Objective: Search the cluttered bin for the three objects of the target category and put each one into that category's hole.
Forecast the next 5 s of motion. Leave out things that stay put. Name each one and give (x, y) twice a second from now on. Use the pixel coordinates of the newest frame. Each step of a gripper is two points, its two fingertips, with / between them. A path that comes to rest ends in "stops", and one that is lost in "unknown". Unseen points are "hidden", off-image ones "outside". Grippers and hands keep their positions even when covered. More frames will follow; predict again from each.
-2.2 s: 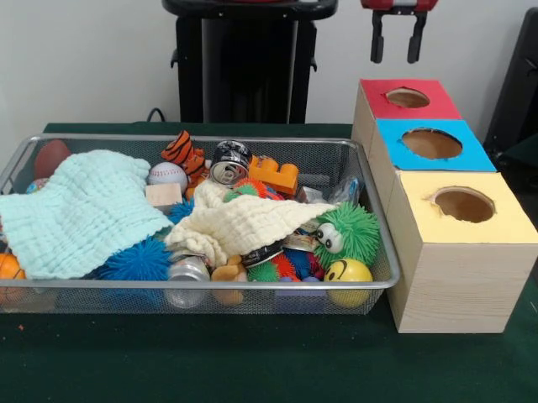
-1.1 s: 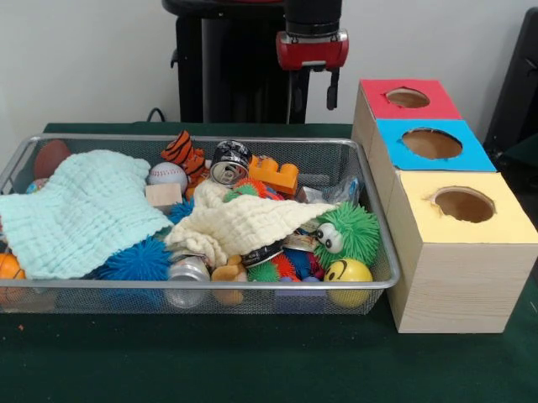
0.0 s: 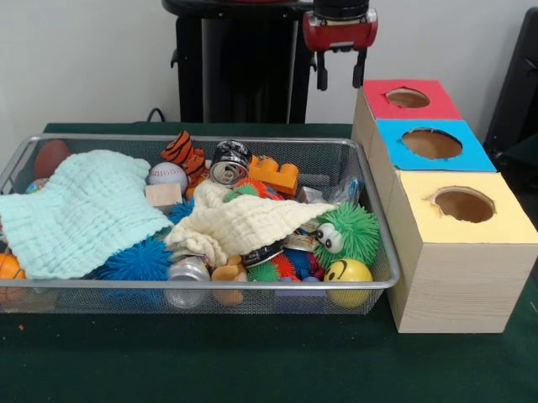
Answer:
gripper: (351, 88)/(326, 90) (342, 61)/(316, 64) (310, 76)/(284, 79) (294, 93)/(268, 97) (293, 100)/(269, 105) (276, 110)/(252, 115) (286, 61)/(261, 65) outside (312, 87)/(284, 90) (303, 122)/(275, 124) (308, 144)/(283, 147)

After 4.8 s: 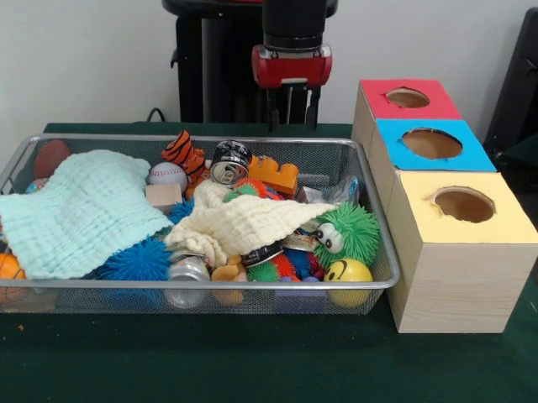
gripper: (304, 131)/(276, 133) (308, 147)/(284, 150) (286, 145)/(261, 147) (242, 122)/(217, 122) (231, 106)/(205, 107) (231, 120)/(205, 122) (229, 132)/(202, 134) (221, 140)/(194, 141) (211, 149)/(183, 151) (191, 152)/(162, 153) (188, 154)/(159, 156)

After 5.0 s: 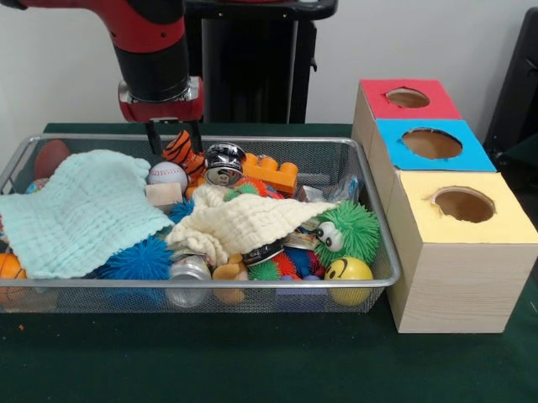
orange striped plush tiger: (186, 155) (186, 156) (186, 157) (187, 155) (193, 147) (199, 143) (208, 146) (211, 149) (209, 150) (203, 150) (195, 151)
gripper: (191, 157)/(162, 159) (198, 163)/(170, 166) (194, 171)/(167, 174) (194, 159)/(167, 162) (211, 127)/(185, 131) (231, 125)/(205, 130) (239, 136)/(214, 141) (241, 147)/(215, 153) (237, 148)/(212, 153) (226, 150)/(200, 155) (213, 155)/(187, 160)

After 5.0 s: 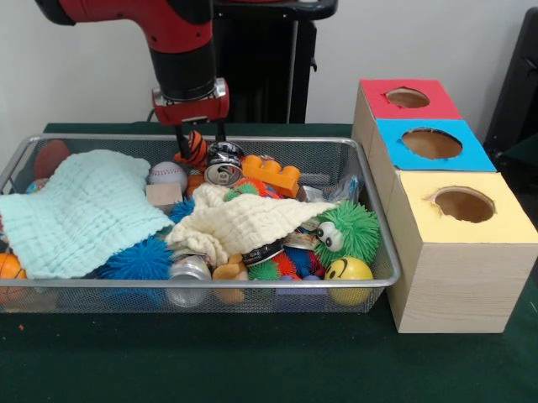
orange striped plush tiger: (195, 151) (193, 152) (193, 152) (193, 152) (193, 152) (193, 152) (196, 154) (197, 154) (205, 139) (226, 92) (261, 67)
gripper: (213, 155)/(187, 160) (211, 156)/(185, 160) (211, 156)/(185, 161) (211, 156)/(185, 161) (212, 156)/(185, 161) (211, 156)/(185, 161) (198, 158)/(198, 158) (198, 158)/(198, 158) (204, 140)/(204, 140) (223, 75)/(223, 75) (281, 52)/(281, 52)

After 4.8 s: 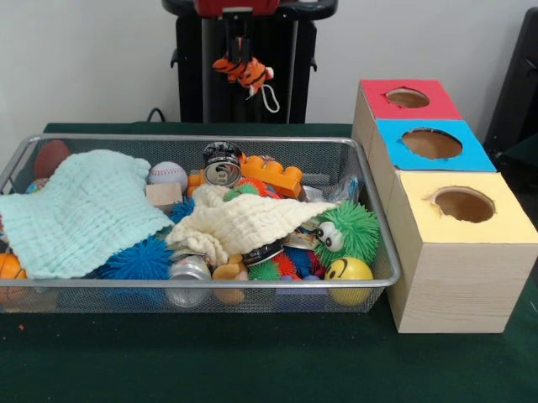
orange striped plush tiger: (245, 70) (285, 62) (318, 55) (339, 53) (366, 53) (372, 58) (380, 64) (384, 58) (391, 50) (399, 46) (405, 55)
gripper: (238, 64)/(238, 64) (307, 49)/(307, 49) (317, 49)/(317, 49) (340, 47)/(340, 47) (366, 48)/(366, 48) (372, 54)/(372, 54) (381, 60)/(381, 60) (383, 59)/(383, 59) (389, 40)/(389, 40) (397, 37)/(397, 37) (404, 47)/(404, 47)

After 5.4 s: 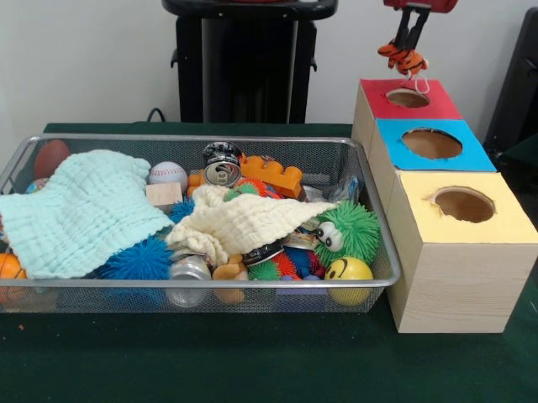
orange striped plush tiger: (403, 58) (401, 67) (399, 70) (398, 69) (400, 71) (404, 72) (406, 72) (402, 86) hidden hidden hidden
gripper: (402, 51)/(402, 51) (399, 58)/(399, 58) (397, 61)/(397, 61) (396, 60)/(396, 60) (399, 62)/(399, 62) (405, 71)/(405, 71) (408, 71)/(408, 71) (425, 76)/(398, 72) (426, 78)/(399, 73) (412, 75)/(384, 71) (320, 95)/(292, 89)

